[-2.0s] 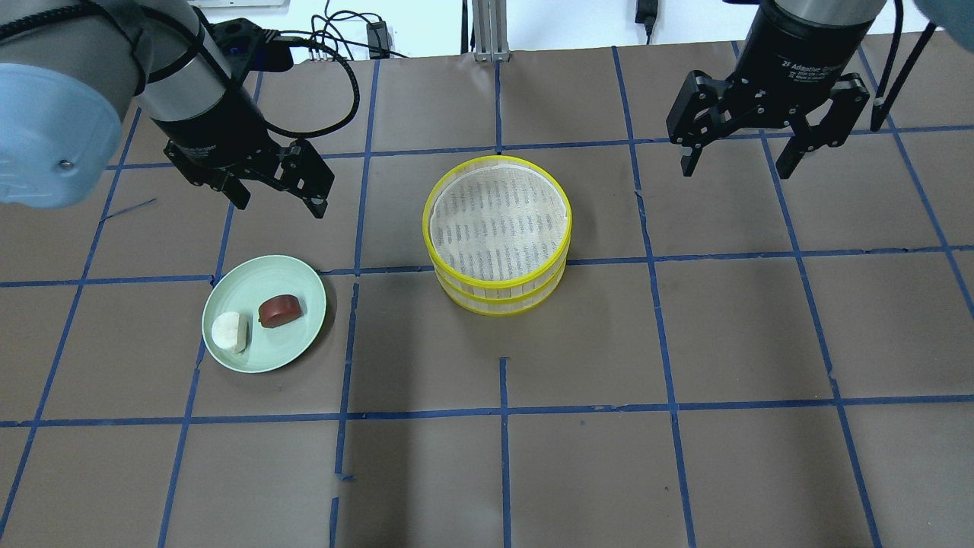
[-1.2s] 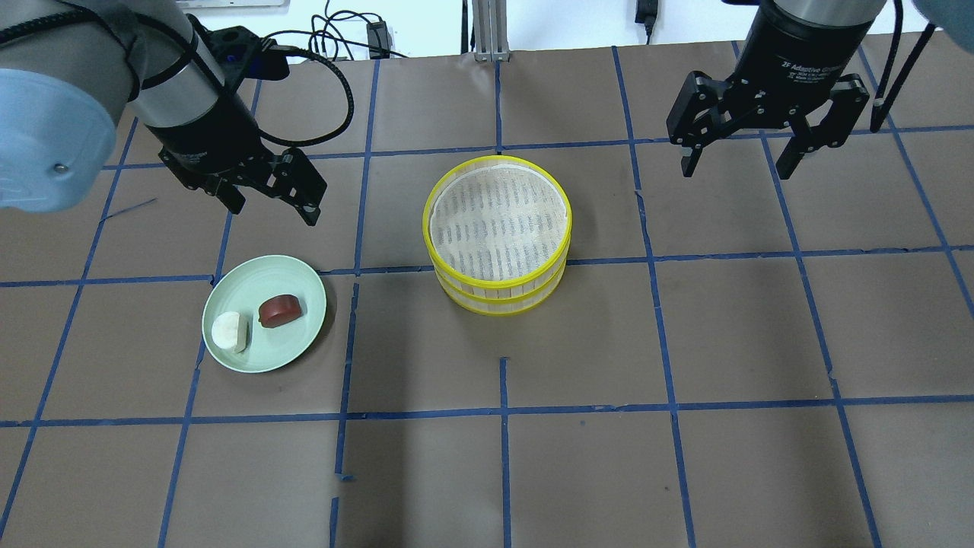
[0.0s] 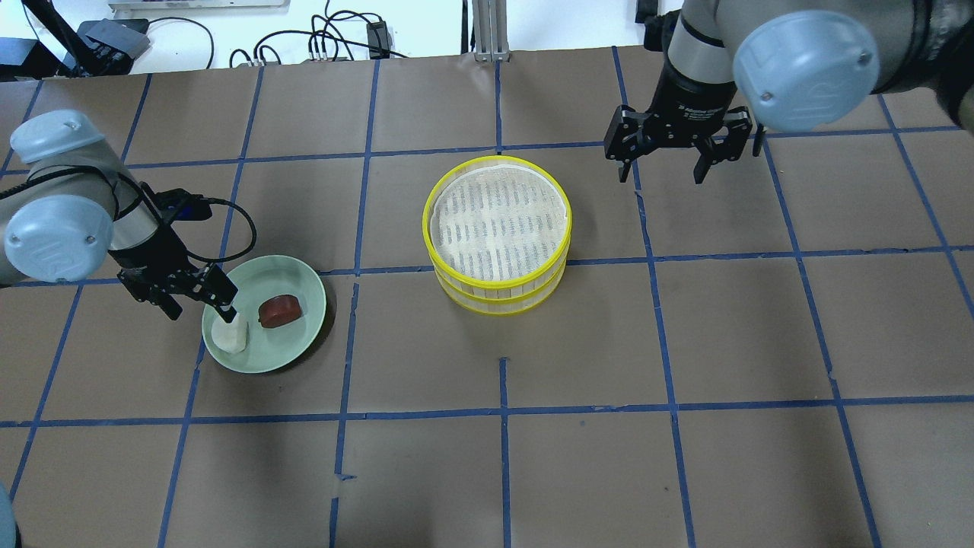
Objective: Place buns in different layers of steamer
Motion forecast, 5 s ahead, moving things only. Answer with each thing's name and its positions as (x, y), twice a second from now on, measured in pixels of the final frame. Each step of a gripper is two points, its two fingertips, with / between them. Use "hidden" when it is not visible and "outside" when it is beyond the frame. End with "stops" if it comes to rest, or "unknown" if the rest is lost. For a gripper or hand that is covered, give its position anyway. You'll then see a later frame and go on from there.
white bun: (228, 330) (228, 330) (228, 330) (228, 326) (228, 320) (229, 312) (242, 246) (311, 223) (402, 215) (493, 207) (499, 208)
yellow-rimmed steamer layer: (498, 227) (498, 227) (498, 227) (498, 222) (499, 215) (509, 211) (623, 190) (675, 191) (703, 200) (730, 209) (677, 204)
robot's left gripper: (181, 317)/(231, 319) (194, 328)/(241, 330) (200, 330)/(240, 331) (208, 332)/(239, 333) (221, 327)/(229, 328) (217, 295)/(220, 295) (225, 245)/(228, 245) (314, 195)/(316, 195) (428, 175)/(431, 174) (489, 198)/(494, 197) (460, 198)/(502, 189)
robot's right gripper: (625, 176)/(694, 178) (563, 181)/(626, 183) (543, 197)/(601, 198) (545, 205)/(592, 207) (563, 213)/(576, 213) (586, 204)/(592, 205) (692, 182)/(698, 182) (792, 182)/(798, 181) (800, 192)/(806, 192) stops

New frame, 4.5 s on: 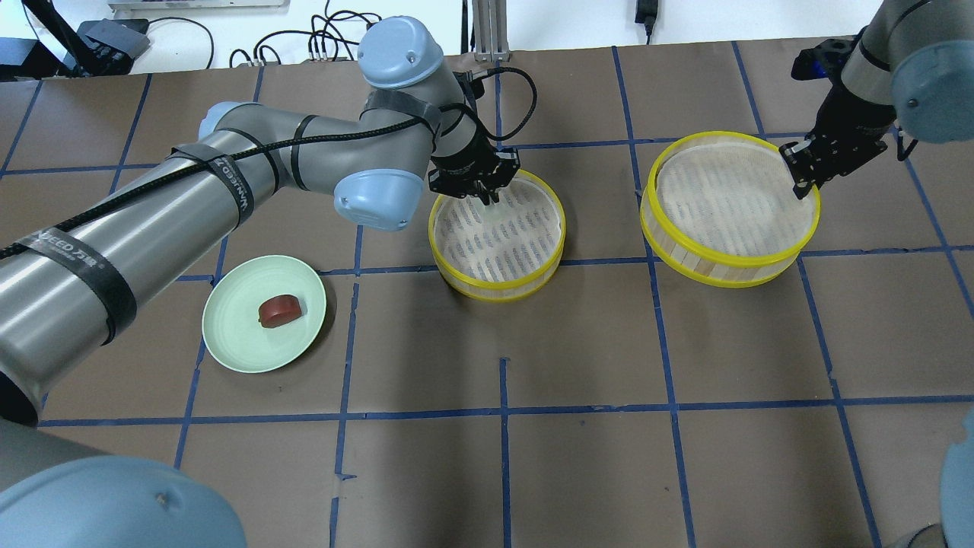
brown bun: (278, 311) (278, 311) (278, 311) (278, 311) (278, 311) (278, 311) (278, 311) (278, 311) (278, 311) (278, 311) (308, 279)
yellow-rimmed steamer layer: (730, 209) (677, 204) (624, 199) (548, 197) (511, 201) (497, 205) (496, 210) stops
robot's left gripper: (489, 198)/(494, 197) (460, 198)/(502, 189) (342, 206)/(399, 206) (246, 270)/(301, 275) (233, 299)/(286, 306) (236, 309)/(288, 314) (242, 320)/(294, 325) (245, 324)/(297, 330) (250, 323)/(299, 328) (261, 312)/(301, 317) (273, 293)/(286, 294)
robot's right gripper: (798, 193)/(804, 192) (794, 190)/(799, 190) (709, 193)/(715, 193) (608, 199)/(613, 199) (572, 205)/(577, 206) (566, 211)/(571, 212) (565, 215)/(571, 216) (564, 219)/(570, 220) (557, 217)/(577, 220) (573, 178)/(636, 182) (653, 129)/(731, 132)

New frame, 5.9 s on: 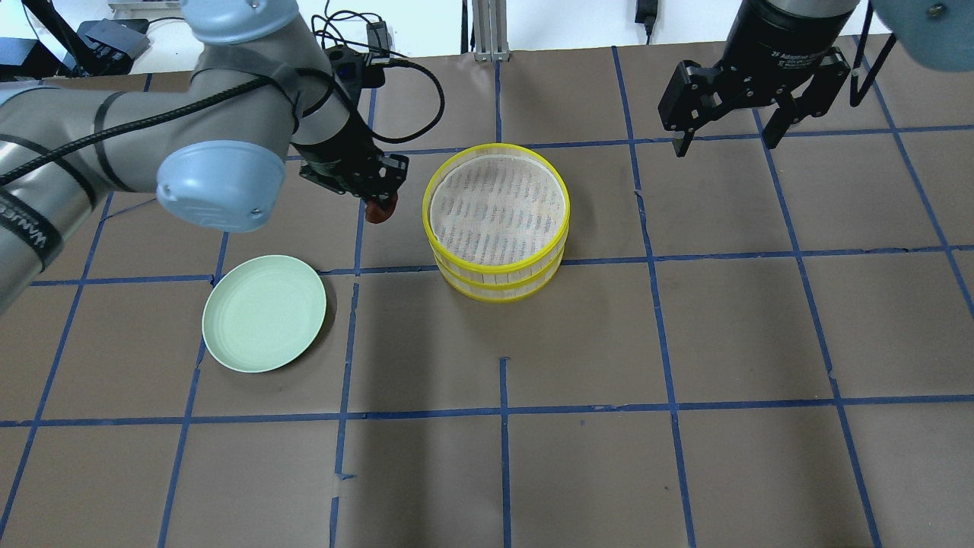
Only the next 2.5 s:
brown bun: (379, 205) (465, 192) (473, 173) (472, 178) stops
robot's left gripper: (375, 203)/(383, 204) (463, 191)/(470, 191) (455, 182)/(499, 177) (431, 160)/(491, 158) (365, 146)/(427, 151) (279, 179)/(347, 184)

